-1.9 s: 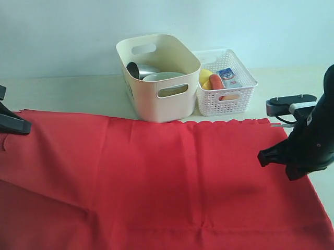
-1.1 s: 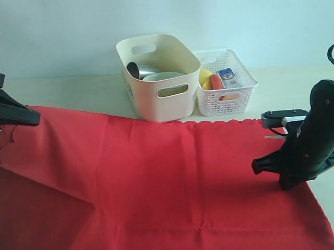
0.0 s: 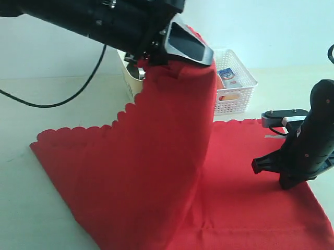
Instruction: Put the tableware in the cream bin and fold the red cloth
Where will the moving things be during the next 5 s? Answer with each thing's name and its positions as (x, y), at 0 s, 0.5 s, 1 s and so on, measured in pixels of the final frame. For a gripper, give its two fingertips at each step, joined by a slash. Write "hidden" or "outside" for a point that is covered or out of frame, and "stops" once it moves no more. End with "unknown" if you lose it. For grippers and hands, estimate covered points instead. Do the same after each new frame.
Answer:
red cloth: (188, 173) (196, 186) (197, 185) (199, 187) stops
robot's left gripper: (228, 61)/(230, 60) (309, 136)/(311, 136) (328, 176)/(330, 176) (320, 207)/(332, 211) (295, 178)/outside (218, 140)/(260, 163) (108, 136)/(142, 144) (68, 105)/(102, 110) (40, 81)/(76, 81) (32, 64)/(70, 64) (22, 48)/(61, 48)
robot's right gripper: (283, 186)/(283, 186) (283, 185)/(283, 185) (331, 144)/(332, 144) outside (330, 136)/(330, 136) (319, 134)/(320, 134) (256, 129)/(260, 129) (179, 136)/(196, 130) (151, 153)/(168, 144) (143, 152)/(159, 146) (135, 161)/(151, 154)

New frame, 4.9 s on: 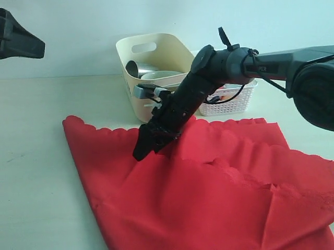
red cloth: (201, 187) (200, 187) (199, 187) (199, 187) (215, 183) (232, 182) (242, 188) (244, 190) (244, 190) (244, 190) (248, 190)
robot's left gripper: (23, 51)/(62, 50) (20, 49)/(59, 49) (19, 48)/(59, 48) (19, 48)/(59, 48) (19, 48)/(59, 48) (19, 48)/(59, 48) (23, 48)/(62, 49) (23, 48)/(62, 49) outside/(11, 6) outside outside
robot's right gripper: (136, 159)/(152, 152) (142, 161)/(151, 157) (147, 152)/(147, 152) (146, 145)/(147, 144) (186, 109)/(186, 109) (287, 148)/(287, 148) outside (324, 192)/outside (305, 212)/outside (296, 220)/(333, 230) (307, 227)/(315, 229)

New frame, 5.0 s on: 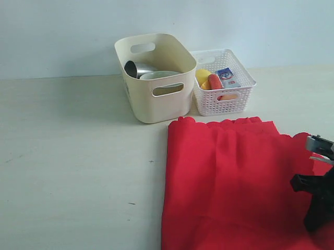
red cloth: (248, 190) (270, 187) (296, 184) (317, 172) (323, 149) (311, 124) (302, 106) (301, 103) stops
robot's right gripper: (307, 227)/(315, 229) outside outside outside outside outside outside outside outside outside outside

